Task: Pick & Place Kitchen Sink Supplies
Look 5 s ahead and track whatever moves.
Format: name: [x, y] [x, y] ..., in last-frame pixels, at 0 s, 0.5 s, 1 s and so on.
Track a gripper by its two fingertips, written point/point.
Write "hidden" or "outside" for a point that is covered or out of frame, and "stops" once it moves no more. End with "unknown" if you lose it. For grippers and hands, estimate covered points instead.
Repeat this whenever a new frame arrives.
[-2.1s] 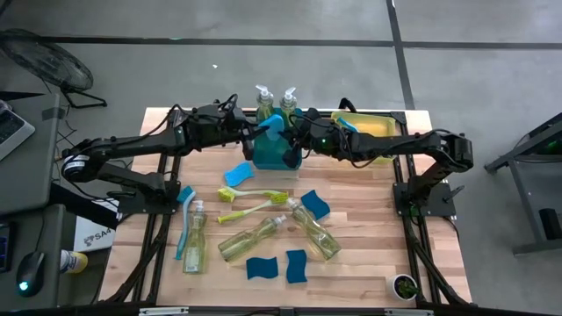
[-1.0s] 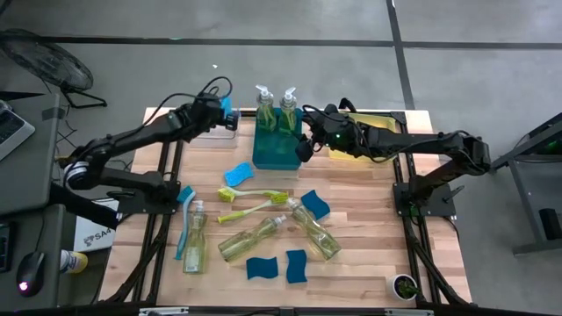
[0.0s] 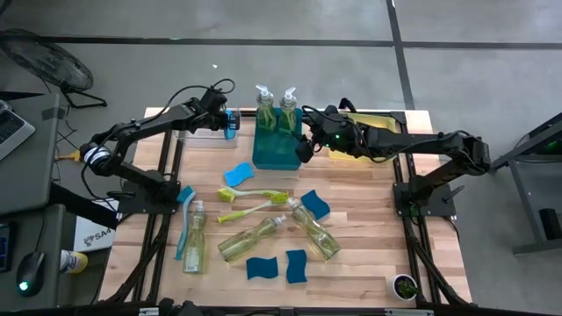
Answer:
robot's left gripper: [224, 121]/[227, 122] [224, 121]/[233, 122] [226, 112]/[234, 112] [226, 103]/[232, 107] [230, 110]/[234, 116] [224, 115]/[225, 121] [207, 127]/[207, 136] [201, 140]/[199, 149] [202, 143]/[199, 153] [201, 146]/[198, 156] [201, 148]/[198, 157]
robot's right gripper: [291, 132]/[300, 121] [292, 134]/[301, 122] [293, 135]/[302, 124] [296, 162]/[302, 151] [297, 178]/[305, 169] [295, 179]/[303, 170] [293, 191]/[302, 185] [289, 204]/[299, 198] [293, 206]/[304, 196] [292, 208]/[302, 198] [290, 214]/[304, 200]

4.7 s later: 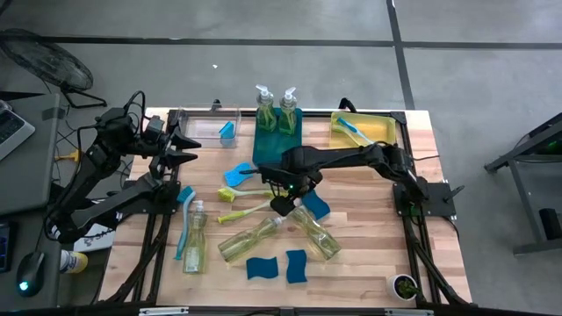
robot's right gripper: [290, 211]/[301, 199] [291, 215]/[305, 202] [293, 221]/[307, 208] [291, 222]/[304, 209] [293, 225]/[306, 213] [294, 222]/[305, 211] [295, 227]/[308, 217] stops

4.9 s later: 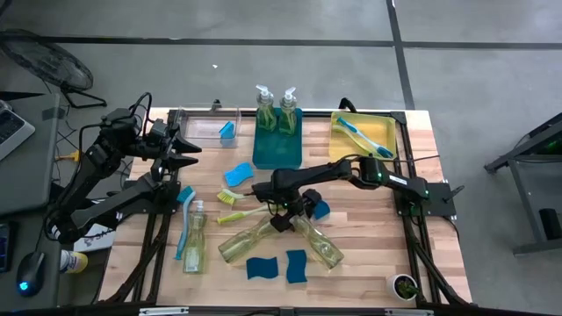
green soap pump bottle: [318, 240] [318, 240] [319, 240] [312, 234] [304, 224] [298, 208] [287, 179] [276, 146] [272, 129] [270, 124] [269, 123]
robot's right gripper: [296, 232]/[310, 219] [298, 232]/[310, 222] [300, 231]/[311, 221] [293, 226]/[305, 216] [286, 214]/[298, 204] [282, 198]/[296, 189] [278, 168]/[292, 160] [268, 135]/[281, 126] [263, 128]/[269, 114] [260, 127]/[264, 113] [258, 120]/[269, 110]

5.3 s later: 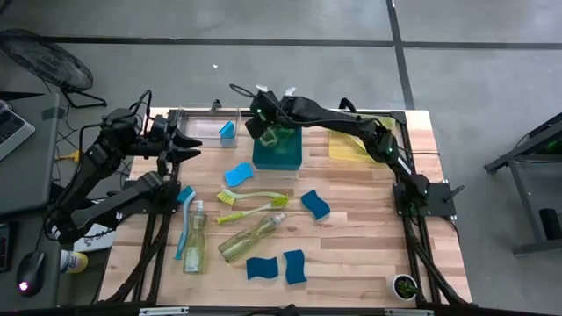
robot's left gripper: [202, 144]/[201, 152] [202, 144]/[201, 152] [202, 146]/[201, 153] [202, 147]/[201, 154] [202, 148]/[201, 155] [202, 150]/[200, 158] [202, 155]/[201, 164] [202, 156]/[202, 164] [202, 148]/[203, 155] [201, 144]/[203, 150] [201, 144]/[203, 150]
robot's right gripper: [258, 120]/[272, 113] [258, 119]/[272, 114] [255, 119]/[275, 114] [255, 121]/[274, 116] [258, 119]/[277, 112] [260, 128]/[280, 121] [273, 154]/[293, 142] [289, 179]/[308, 166] [299, 202]/[315, 187] [316, 206]/[331, 195] [314, 210]/[331, 205]

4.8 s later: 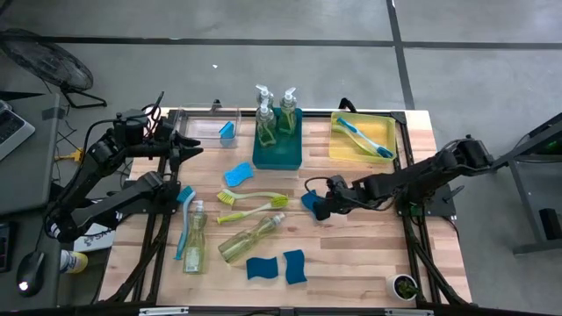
dark blue scouring sponge: [315, 205] [315, 205] [315, 204] [315, 203] [307, 199] [289, 182] [269, 162] [261, 152] [261, 153] stops
robot's left gripper: [201, 144]/[203, 150] [200, 145]/[203, 151] [200, 147]/[202, 154] [200, 147]/[202, 154] [200, 148]/[202, 155] [201, 153]/[202, 159] [208, 152]/[206, 158] [223, 144]/[221, 151] [248, 149]/[247, 157] [254, 150]/[253, 156] [253, 154]/[253, 154]
robot's right gripper: [313, 210]/[329, 204] [315, 214]/[332, 211] [320, 214]/[331, 213] [324, 214]/[328, 214] [319, 210]/[319, 210] [301, 187]/[301, 187] [278, 162]/[278, 162] stops

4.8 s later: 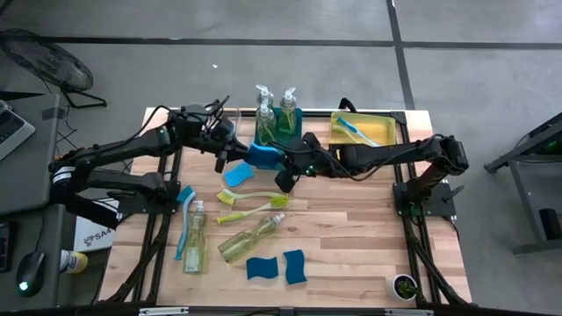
dark blue scouring sponge: [263, 156] [263, 157] [257, 148] [236, 132] [218, 112] [218, 114] [221, 119] [221, 122] [223, 125] stops
robot's left gripper: [253, 153]/[253, 155] [253, 154]/[253, 154] [249, 148]/[249, 148] [227, 131]/[227, 131] [213, 112]/[213, 112] [213, 113]/[213, 113] [217, 117]/[217, 117] [218, 117]/[218, 117] [220, 121]/[220, 122] [221, 122]/[221, 122] [220, 127]/[220, 128]
robot's right gripper: [276, 159]/[276, 159] [274, 162]/[276, 159] [279, 163]/[287, 151] [291, 163]/[299, 151] [291, 164]/[300, 152] [294, 167]/[303, 155] stops

